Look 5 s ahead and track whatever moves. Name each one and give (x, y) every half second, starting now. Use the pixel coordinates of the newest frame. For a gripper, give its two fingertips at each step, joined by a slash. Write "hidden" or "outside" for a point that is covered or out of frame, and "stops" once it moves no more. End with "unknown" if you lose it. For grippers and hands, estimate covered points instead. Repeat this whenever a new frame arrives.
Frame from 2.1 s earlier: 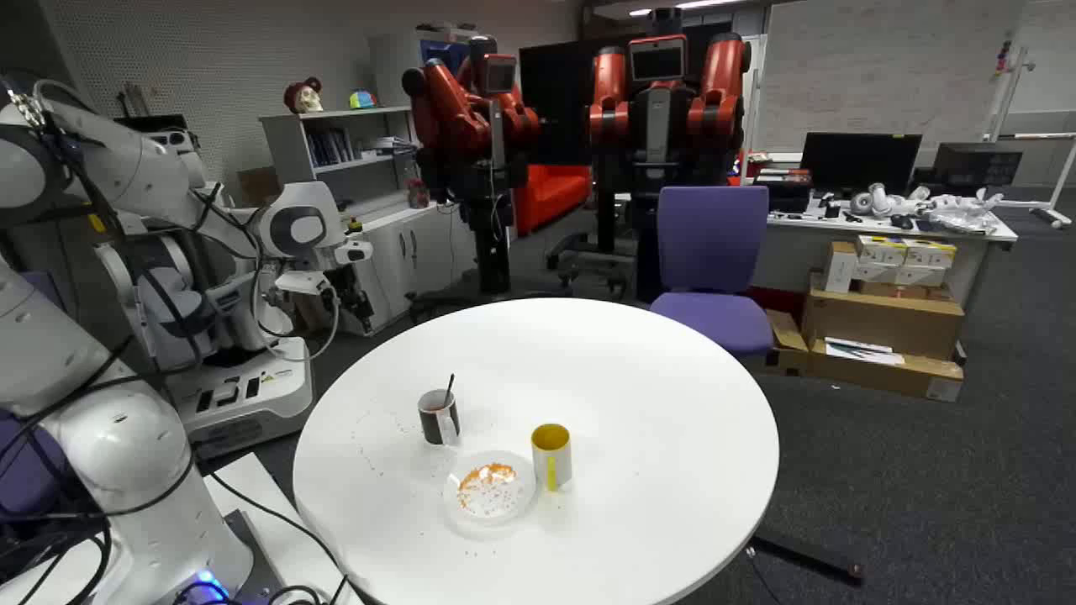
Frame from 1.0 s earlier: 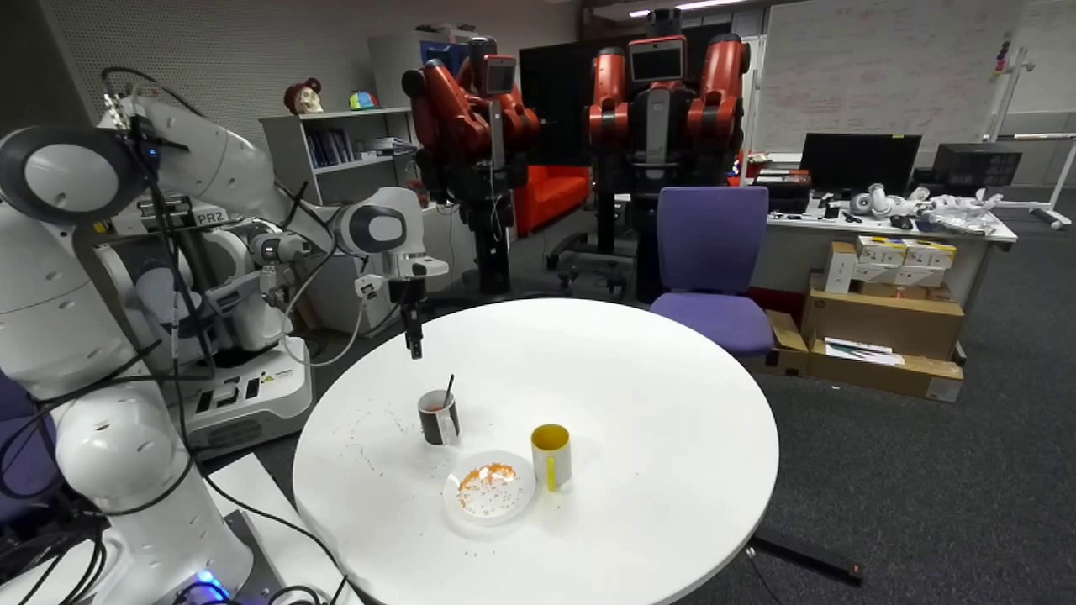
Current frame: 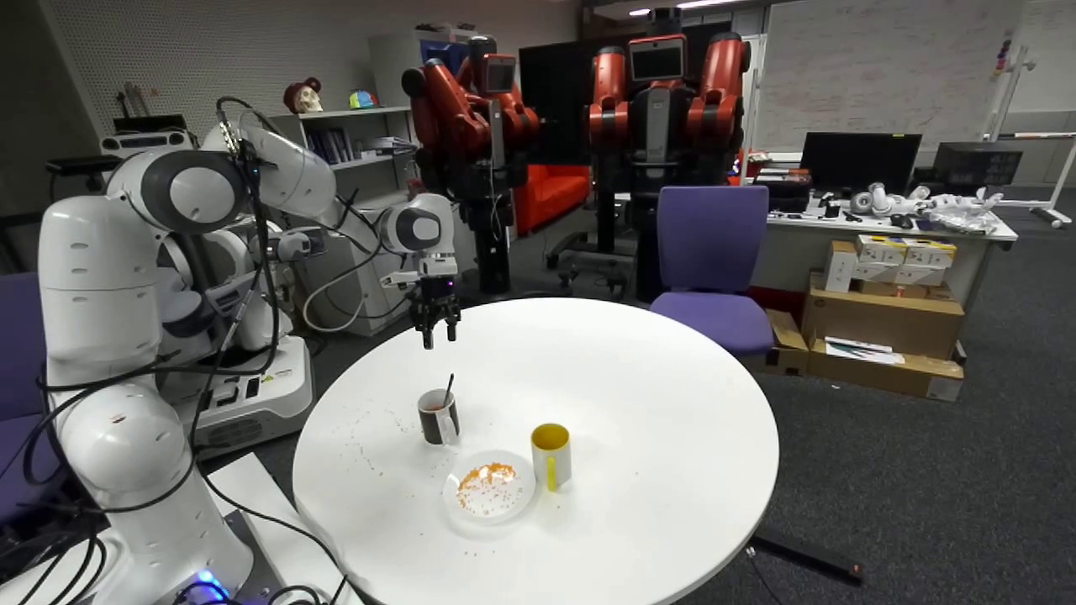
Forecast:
gripper: (432, 350)/(453, 342) (438, 355)/(461, 344) (449, 366)/(463, 349) (436, 376)/(449, 361) (433, 380)/(449, 368) (436, 382)/(455, 376) stops

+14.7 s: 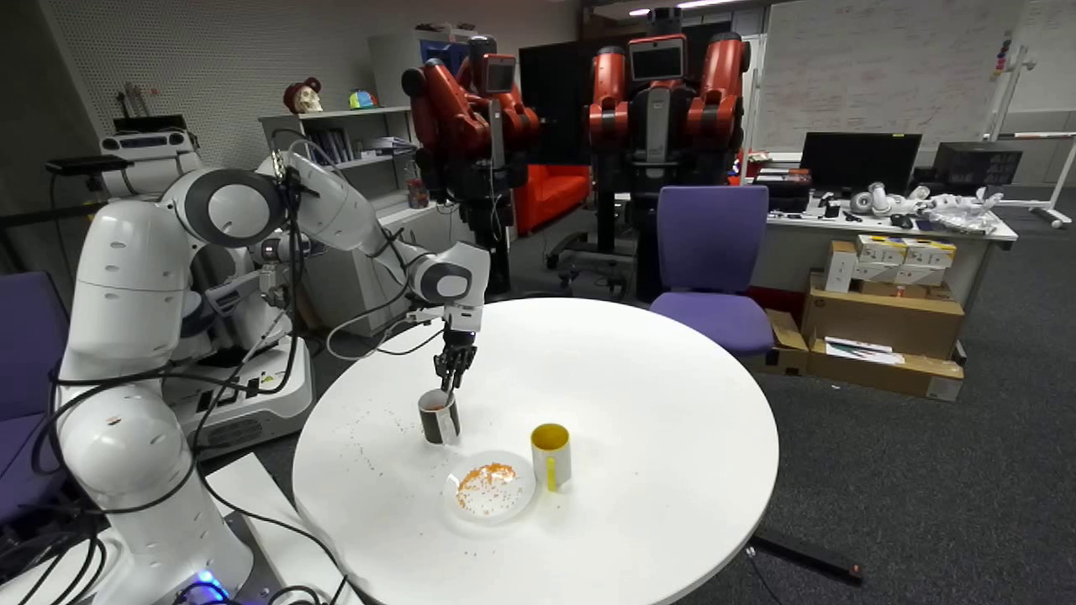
metal spoon: (447, 403) (447, 400) (437, 383) (431, 375) (429, 373) (427, 370) (428, 370) (436, 368) (443, 361) (439, 349) (430, 347)
gripper: (447, 392)/(457, 388) (452, 390)/(452, 390) (443, 374)/(444, 374) (428, 352)/(429, 352) (425, 350)/(425, 350) (426, 353)/(426, 353) (426, 353)/(426, 352) (436, 349)/(436, 348) (442, 345)/(442, 344) (437, 333)/(437, 333) (429, 326)/(429, 326)

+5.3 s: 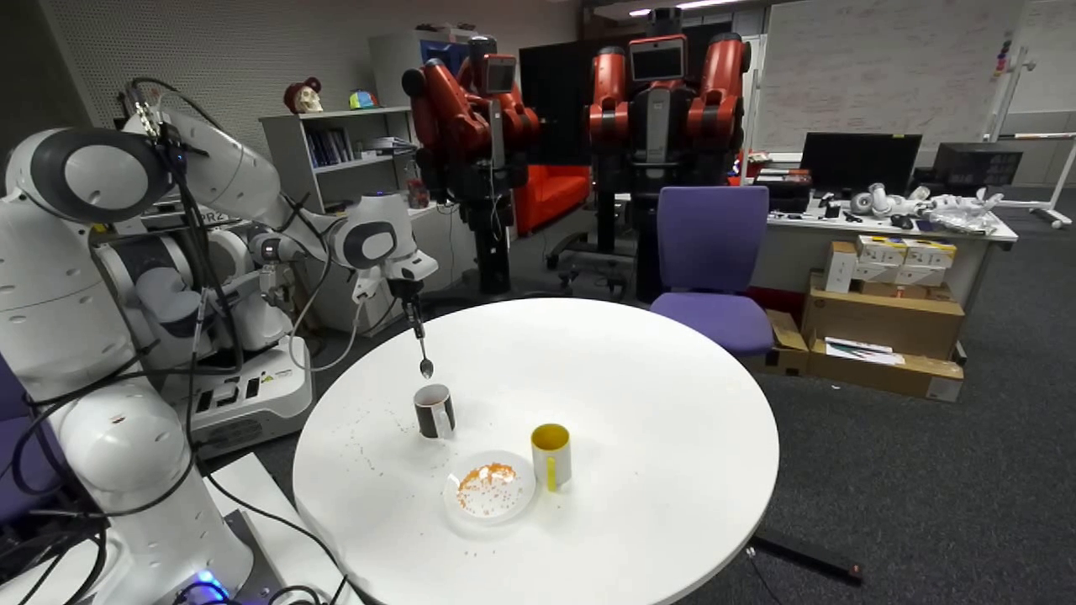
metal spoon: (424, 353) (421, 367) (423, 382) (425, 393) (427, 401) (428, 404) stops
gripper: (423, 337)/(423, 337) (419, 352)/(419, 352) (424, 362)/(424, 361) (426, 379)/(426, 378) (427, 384)/(427, 383) stops

